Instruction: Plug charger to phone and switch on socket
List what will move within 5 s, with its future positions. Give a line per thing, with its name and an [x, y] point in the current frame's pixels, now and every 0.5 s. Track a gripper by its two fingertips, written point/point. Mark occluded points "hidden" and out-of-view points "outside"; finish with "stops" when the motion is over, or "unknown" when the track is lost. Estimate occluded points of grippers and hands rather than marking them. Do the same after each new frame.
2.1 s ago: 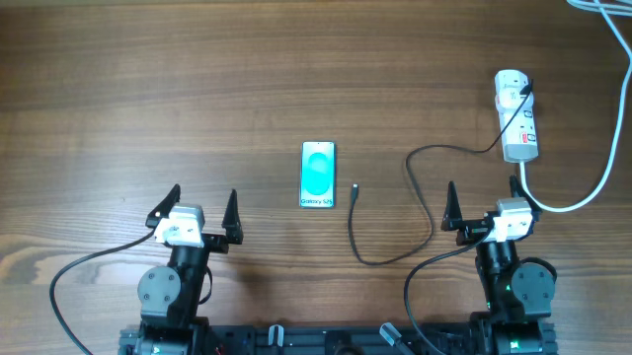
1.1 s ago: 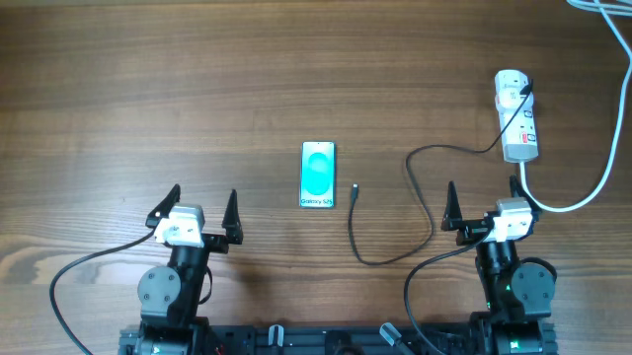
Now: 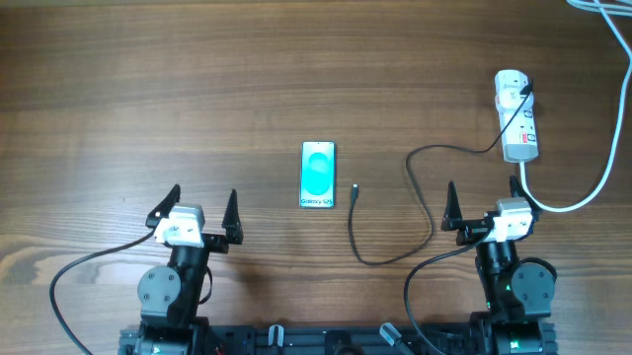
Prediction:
robot's left gripper: [179, 186]/[232, 191] [177, 186]/[230, 191] [171, 170]/[226, 190] [209, 137]/[256, 156] [240, 145]/[278, 155] [271, 160]/[318, 159] [281, 167]/[328, 162] [269, 174]/[317, 172] [281, 163]/[328, 164] stops

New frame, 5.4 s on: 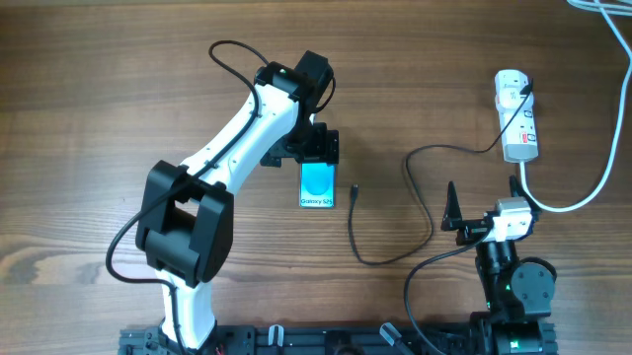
robot's left gripper: [282, 164]/[329, 164] [283, 163]/[330, 161] [285, 165]/[330, 160] [293, 164]/[338, 161] [298, 169]/[342, 169] [297, 167]/[341, 167] [296, 170]/[339, 170] [292, 167]/[335, 170] [294, 167]/[337, 170] [304, 171]/[347, 177] [298, 170]/[339, 174]

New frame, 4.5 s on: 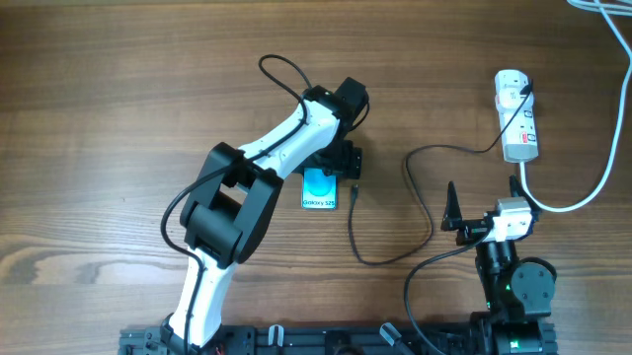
phone with turquoise screen: [320, 177] [320, 177] [316, 178] [313, 174] [311, 157] [316, 131] [315, 117] [310, 115] stops
robot's left gripper: [304, 171]/[347, 177] [298, 170]/[339, 174] [301, 172]/[335, 175] [297, 172]/[326, 171] [307, 159]/[327, 137] [319, 129]/[323, 95] [305, 122]/[306, 87] stops

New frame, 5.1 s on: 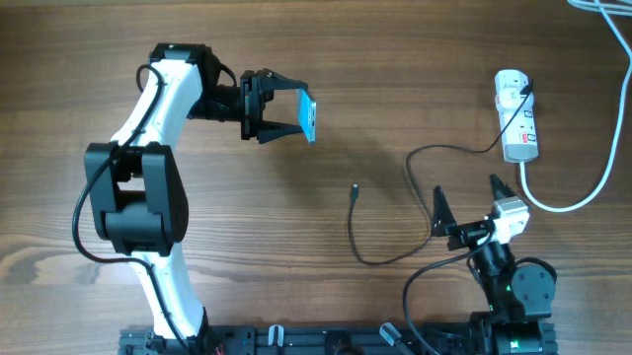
robot's right gripper: [437, 189]/[488, 178] [435, 193]/[451, 181] [421, 187]/[446, 174] [411, 176]/[424, 158] [437, 132]/[479, 132] [402, 145]/[450, 135] [285, 150]/[338, 125] [282, 124]/[333, 115] [297, 118]/[324, 114] [299, 121]/[314, 119] [301, 119]/[310, 117]

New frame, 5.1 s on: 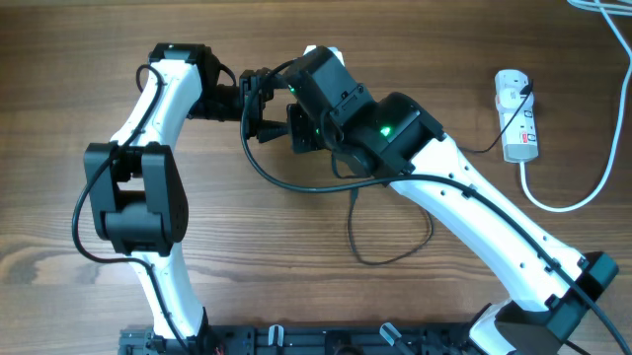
phone with turquoise screen: hidden [303, 113] hidden [318, 106] [317, 105] [307, 103] stops
robot's left gripper: [304, 124]/[305, 88] [303, 123]/[303, 87] [304, 130]/[303, 75] [304, 127]/[303, 79] [308, 126]/[309, 83] [308, 123]/[310, 84] [308, 118]/[311, 83] [309, 108]/[310, 87] [309, 103]/[310, 92] [309, 98]/[309, 97] [301, 102]/[302, 101]
robot's right gripper: [302, 118]/[310, 117] [309, 114]/[311, 114] [323, 98]/[324, 100] [325, 97]/[325, 99] [323, 101]/[323, 102] [312, 104]/[313, 106] [311, 104]/[311, 105] [310, 101]/[311, 103] [310, 99]/[311, 101] [303, 76]/[319, 121] [382, 88]/[431, 116]

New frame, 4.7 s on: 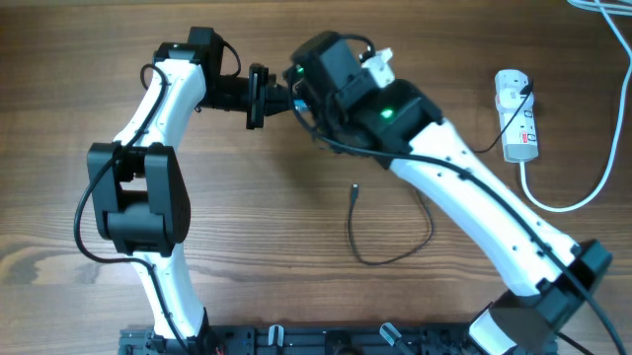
phone with turquoise screen: [311, 103] [301, 102] [301, 98] [300, 95] [299, 92] [287, 88] [273, 83] stops
robot's left gripper: [309, 102]/[309, 102] [301, 101]/[301, 101] [299, 105]/[299, 104] [300, 102]/[300, 101] [303, 92]/[303, 91] [284, 85]/[284, 85] [275, 82]/[275, 82] stops
robot's right gripper: [303, 71]/[336, 117] [420, 97]/[471, 123] [395, 145]/[440, 165] [384, 157]/[425, 176] [373, 164]/[406, 176] [361, 184]/[382, 190] [354, 202]/[377, 205] [344, 198]/[365, 200] [348, 197]/[362, 199] [349, 201]/[359, 202] [351, 201]/[357, 202]

